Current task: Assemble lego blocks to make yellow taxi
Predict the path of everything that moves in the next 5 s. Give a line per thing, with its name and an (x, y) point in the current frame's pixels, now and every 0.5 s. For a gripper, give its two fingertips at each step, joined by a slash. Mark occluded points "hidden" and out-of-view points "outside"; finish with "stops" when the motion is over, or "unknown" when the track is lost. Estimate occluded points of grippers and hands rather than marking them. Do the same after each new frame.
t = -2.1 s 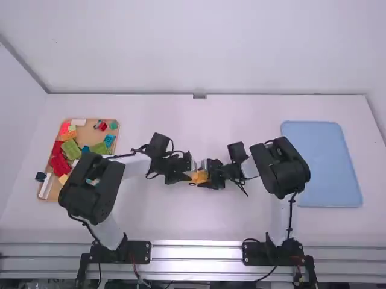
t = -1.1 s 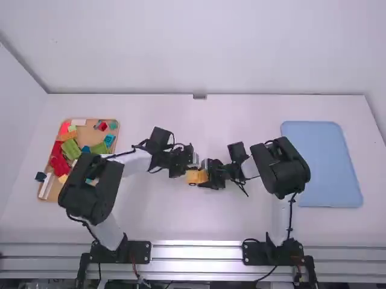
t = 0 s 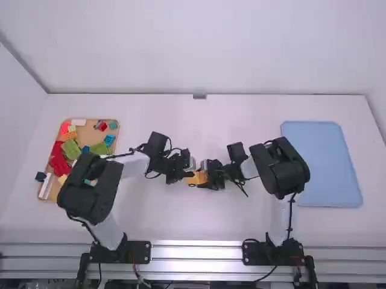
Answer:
robot's left gripper: (194, 175)/(194, 175) (193, 169)/(193, 169) (195, 174)/(195, 174) (195, 174)/(195, 174) (192, 158)/(192, 160) (175, 135)/(189, 153) (148, 134)/(169, 140) (125, 146)/(149, 141) (66, 154)/(93, 139) (38, 179)/(59, 160) (59, 185)/(69, 176)
robot's right gripper: (198, 185)/(197, 172) (198, 183)/(197, 170) (198, 183)/(197, 170) (198, 183)/(197, 170) (198, 183)/(197, 170) (199, 186)/(199, 164) (214, 179)/(220, 158) (215, 174)/(222, 152) (214, 170)/(221, 148) (215, 162)/(222, 140) (215, 162)/(222, 140)

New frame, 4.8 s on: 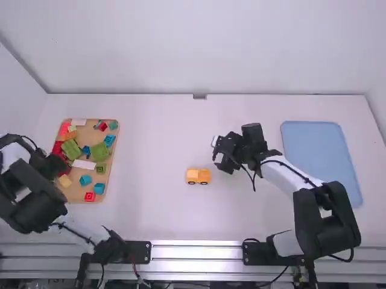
yellow lego brick: (65, 181) (65, 181) (67, 180) (71, 171) hidden hidden (210, 157) (227, 172) hidden hidden (225, 176)
robot's left gripper: (54, 182)/(68, 170) (64, 190)/(73, 182) (63, 184)/(67, 180) (73, 154)/(80, 150) (151, 137)/(157, 140) (180, 144)/(184, 149) (211, 153)/(213, 159) (230, 172)/(230, 178) (227, 171)/(227, 183) (225, 155)/(226, 178) (181, 126)/(195, 147)
robot's right gripper: (215, 162)/(222, 140) (215, 161)/(222, 138) (215, 160)/(222, 138) (214, 151)/(226, 130) (212, 139)/(227, 121) (220, 130)/(239, 117) (244, 147)/(270, 139) (256, 152)/(285, 149) (256, 152)/(285, 149) (250, 152)/(278, 146) (226, 160)/(239, 140)

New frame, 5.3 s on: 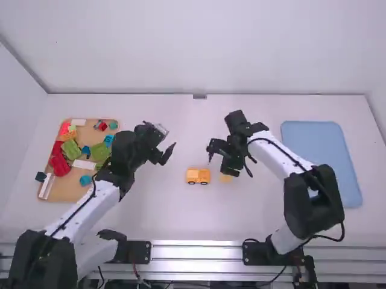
robot's left gripper: (155, 126)/(175, 143) (148, 132)/(170, 146) (148, 133)/(170, 147) (148, 133)/(170, 147) (148, 130)/(170, 144) (148, 131)/(170, 145) (148, 131)/(170, 145) (148, 131)/(170, 145) (148, 131)/(170, 144) (149, 130)/(170, 145) (168, 138)/(181, 161)
robot's right gripper: (224, 172)/(228, 150) (225, 188)/(227, 166) (226, 186)/(228, 168) (223, 181)/(224, 175) (220, 175)/(226, 172) (228, 169)/(233, 174) (230, 172)/(231, 178) (233, 169)/(236, 190) (228, 129)/(249, 144) (234, 139)/(248, 122) (240, 157)/(239, 132)

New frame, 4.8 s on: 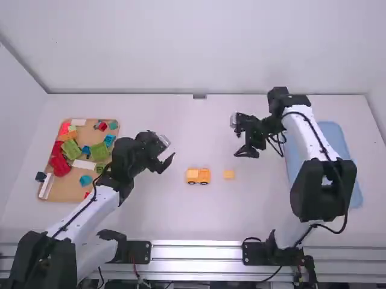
yellow lego brick: (229, 175) (229, 175) (229, 175) (229, 175) (224, 173) (212, 164) (208, 168) (204, 173) stops
robot's left gripper: (155, 133)/(173, 152) (182, 152)/(187, 177) (188, 150)/(191, 175) (188, 150)/(191, 175) (190, 158)/(191, 182) (199, 165)/(199, 187) (200, 168)/(200, 186) stops
robot's right gripper: (235, 154)/(235, 132) (234, 170)/(234, 146) (228, 185)/(229, 164) (228, 176)/(228, 167) (225, 178)/(225, 172) (209, 169)/(209, 162) (204, 176)/(204, 170) (203, 177)/(203, 171) (202, 178)/(202, 168) (202, 177)/(203, 165) (203, 173)/(203, 173)

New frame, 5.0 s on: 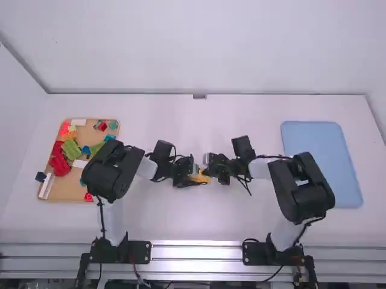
robot's left gripper: (200, 170)/(200, 183) (199, 169)/(199, 182) (199, 169)/(199, 182) (193, 166)/(194, 187) (145, 132)/(163, 149) (81, 116)/(115, 117) (44, 105)/(77, 93) (38, 118)/(60, 103) (52, 135)/(67, 118) (60, 139)/(72, 122) (64, 143)/(73, 125)
robot's right gripper: (203, 173)/(203, 173) (200, 173)/(200, 173) (201, 171)/(202, 159) (208, 160)/(217, 137) (206, 152)/(216, 129) (205, 149)/(216, 126) (204, 145)/(216, 123) (204, 145)/(216, 123) (203, 145)/(216, 124) stops

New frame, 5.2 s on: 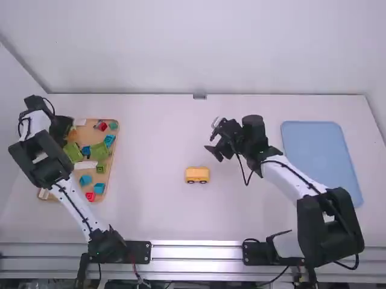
robot's left gripper: (66, 142)/(71, 126) (68, 145)/(71, 125) (67, 145)/(73, 124) (72, 136)/(79, 116) (61, 139)/(72, 119) (59, 142)/(72, 124) (60, 142)/(73, 124) (64, 143)/(75, 128) (68, 143)/(75, 134) stops
robot's right gripper: (205, 146)/(219, 125) (206, 146)/(220, 126) (207, 148)/(221, 128) (202, 150)/(215, 129) (194, 152)/(206, 129) stops

